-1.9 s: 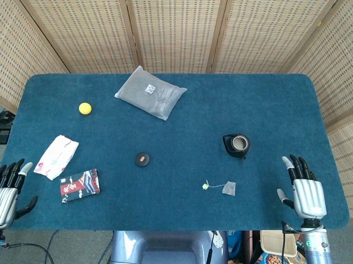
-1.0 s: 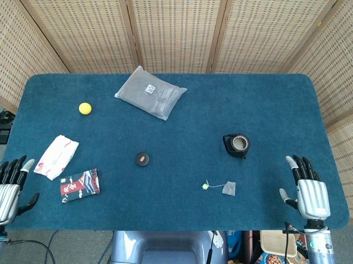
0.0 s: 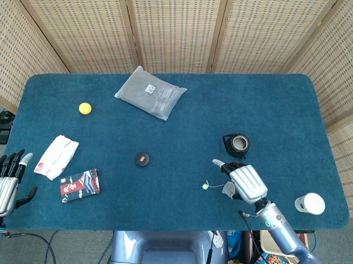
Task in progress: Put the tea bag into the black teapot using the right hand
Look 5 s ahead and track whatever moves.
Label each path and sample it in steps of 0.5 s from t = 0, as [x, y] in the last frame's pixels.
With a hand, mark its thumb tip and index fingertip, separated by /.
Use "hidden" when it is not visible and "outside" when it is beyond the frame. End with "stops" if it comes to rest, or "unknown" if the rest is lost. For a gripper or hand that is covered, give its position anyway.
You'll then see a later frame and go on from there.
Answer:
left robot hand: [36, 188]/[31, 154] [34, 184]/[30, 150] [34, 182]/[29, 148] [32, 182]/[28, 148] [31, 183]/[26, 149] [31, 183]/[26, 150] stops
right robot hand: [228, 192]/[214, 161] [215, 192]/[205, 173] [206, 193]/[199, 182] [207, 191]/[201, 182] [207, 190]/[202, 182] [207, 189]/[204, 183] [207, 190]/[204, 184] [207, 190]/[204, 185] [207, 189]/[205, 186] [208, 189]/[206, 187] [208, 186]/[207, 185]

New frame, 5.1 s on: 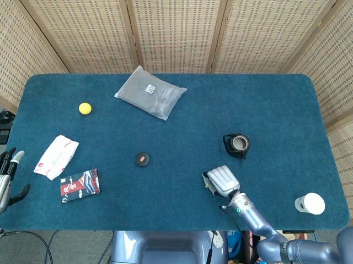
tea bag with green tag: [227, 188] [229, 186] [220, 157] [226, 158] [237, 148] [239, 140] [240, 143] [242, 144] stops
right robot hand: [208, 186]/[207, 184] [218, 167]/[216, 165] [231, 152]/[229, 150] [238, 143]/[236, 139] [246, 134]/[243, 131] [249, 130]/[247, 128] [252, 133]/[250, 130] [254, 137]/[253, 134] [259, 141]/[257, 136] [264, 147]/[260, 128] [251, 148]/[244, 130]

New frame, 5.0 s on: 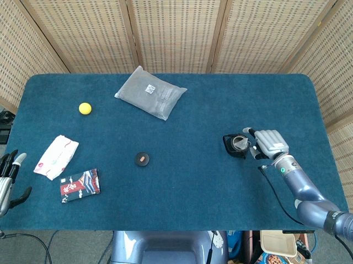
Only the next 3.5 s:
right robot hand: [251, 148]/[244, 130] [244, 152]/[234, 142] [250, 153]/[242, 142] [251, 154]/[242, 142] [249, 154]/[240, 143] [247, 155]/[239, 144] [249, 153]/[242, 142] [259, 145]/[251, 132]

